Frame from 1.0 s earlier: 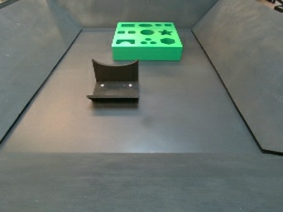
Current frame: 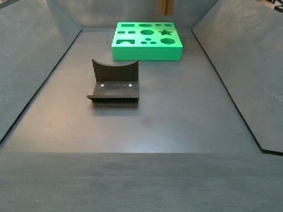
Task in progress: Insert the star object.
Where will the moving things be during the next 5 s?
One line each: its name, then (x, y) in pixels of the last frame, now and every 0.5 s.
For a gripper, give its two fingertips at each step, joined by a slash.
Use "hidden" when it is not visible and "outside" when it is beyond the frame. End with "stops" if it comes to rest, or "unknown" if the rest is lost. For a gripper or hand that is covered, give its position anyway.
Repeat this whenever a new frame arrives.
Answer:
brown star peg: (166, 0) (167, 7) (169, 14) (169, 18) (168, 17) (167, 16) (167, 16) (171, 16) stops

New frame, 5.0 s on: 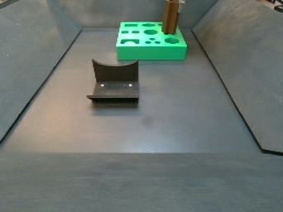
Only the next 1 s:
brown star peg: (171, 17) (175, 20) (174, 24)
robot gripper: (167, 9)/(180, 12) (170, 11)/(183, 15) (169, 14)/(182, 18)

